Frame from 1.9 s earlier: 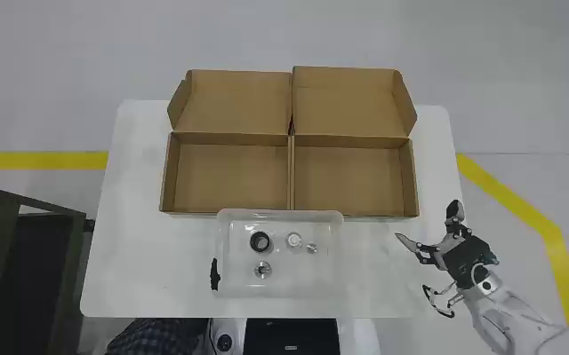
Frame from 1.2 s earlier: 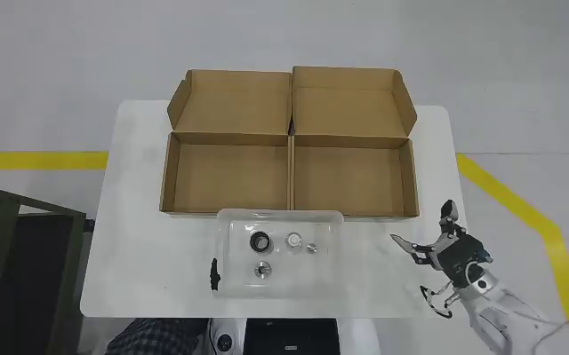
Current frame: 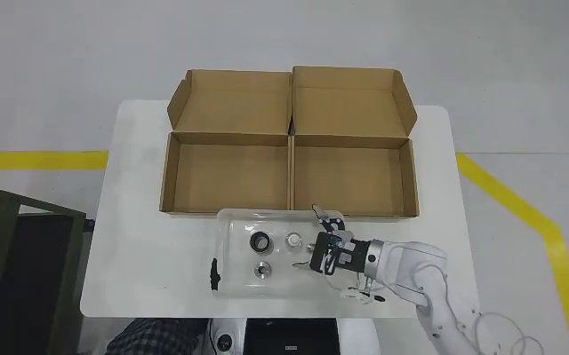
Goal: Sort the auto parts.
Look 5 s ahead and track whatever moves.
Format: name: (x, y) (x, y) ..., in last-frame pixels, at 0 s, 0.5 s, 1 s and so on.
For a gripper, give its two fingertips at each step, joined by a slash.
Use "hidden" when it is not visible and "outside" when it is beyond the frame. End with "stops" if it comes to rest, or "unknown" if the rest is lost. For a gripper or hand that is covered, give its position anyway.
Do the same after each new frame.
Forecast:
clear spray bottle with white cap: (293, 241) (293, 241) (293, 241) (293, 240) (287, 247) (286, 248) (305, 227) (322, 203) (317, 183) (315, 167) (314, 159)
robot's right gripper: (294, 270)/(311, 209) (285, 282)/(297, 220) (286, 273)/(297, 220) (287, 249)/(293, 227) (283, 254)/(286, 237) (277, 260)/(280, 240) (299, 237)/(303, 214) (312, 216)/(318, 195) (307, 189)/(316, 173) (305, 170)/(314, 156) (306, 159)/(315, 147)

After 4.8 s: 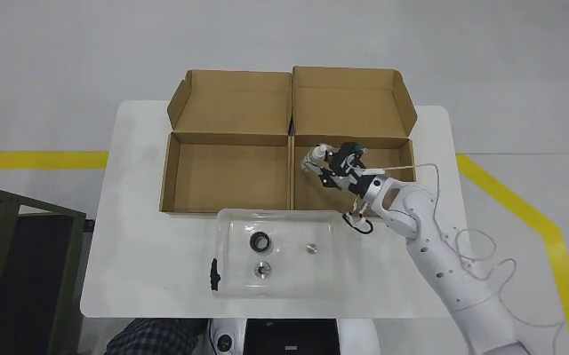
robot's right gripper: (305, 163)/(313, 151) (305, 162)/(314, 151) (298, 181)/(325, 143) (301, 204)/(332, 152) (301, 236)/(328, 177) (299, 259)/(320, 199) (304, 275)/(320, 216) (304, 284)/(314, 226) (303, 276)/(312, 224) (305, 265)/(310, 236) (307, 252)/(308, 244)

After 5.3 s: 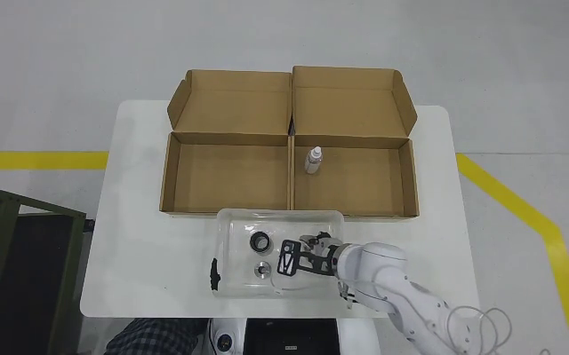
small yellowish bottle with silver cap: (308, 247) (301, 240) (302, 237) (310, 232) (317, 225) (323, 214) (332, 195) (343, 184) hidden hidden hidden
robot's right gripper: (304, 250)/(305, 242) (294, 244)/(296, 237) (293, 240)/(295, 232) (299, 235)/(302, 225) (306, 230)/(309, 219) (311, 218)/(315, 208) (321, 198)/(325, 189) (333, 183)/(337, 176) (332, 181)/(335, 175) (330, 180)/(334, 174) (324, 184)/(334, 169)

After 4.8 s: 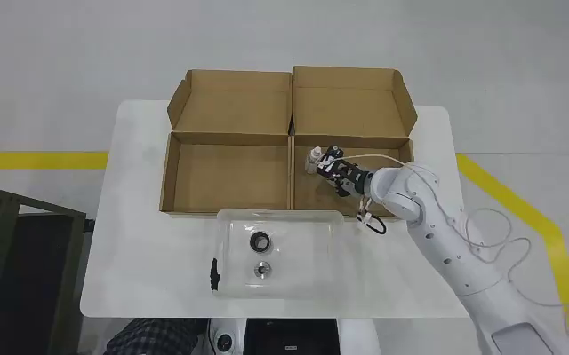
robot's right gripper: (328, 180)/(332, 175) (321, 185)/(333, 165) (318, 192)/(331, 169) (292, 230)/(300, 203) (265, 254)/(268, 226) (259, 258)/(262, 228) (259, 258)/(262, 225) (256, 264)/(260, 220) (252, 254)/(253, 230) (248, 258)/(249, 233) (265, 247)/(267, 221)

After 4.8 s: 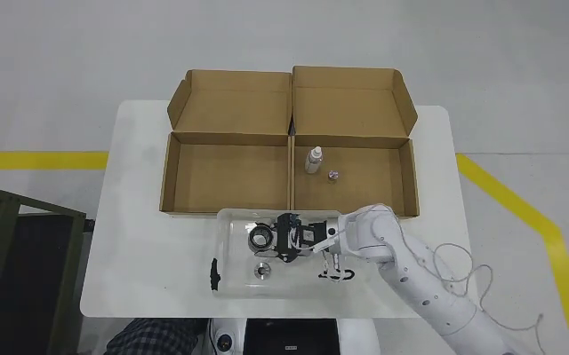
black hollow cylinder: (260, 238) (271, 227) (281, 217) (292, 207) (282, 189) (272, 171) (265, 156) (265, 154) hidden (270, 162) (270, 162)
robot's right gripper: (255, 255)/(256, 229) (276, 244)/(278, 217) (284, 230)/(288, 202) (286, 222)/(290, 194) (268, 208)/(276, 183) (259, 185)/(270, 162) (255, 166)/(268, 146) (255, 163)/(268, 145) (254, 165)/(265, 147) (256, 168)/(267, 149) (250, 174)/(267, 144)

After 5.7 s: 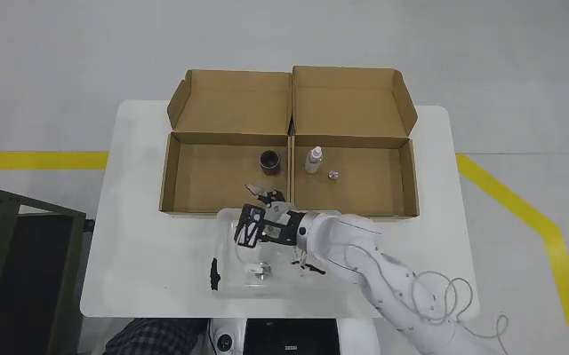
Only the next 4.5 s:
silver metal coupling: (262, 270) hidden hidden (262, 270) (261, 269) (257, 266) (261, 253) (292, 228) (286, 222) (281, 216)
robot's right gripper: (238, 231)/(251, 185) (247, 273)/(253, 225) (260, 287)/(261, 243) (261, 287)/(261, 247) (258, 280)/(257, 256) (250, 277)/(250, 260) (255, 264)/(256, 245) (282, 239)/(286, 218) (287, 234)/(292, 214) (270, 225)/(276, 207)

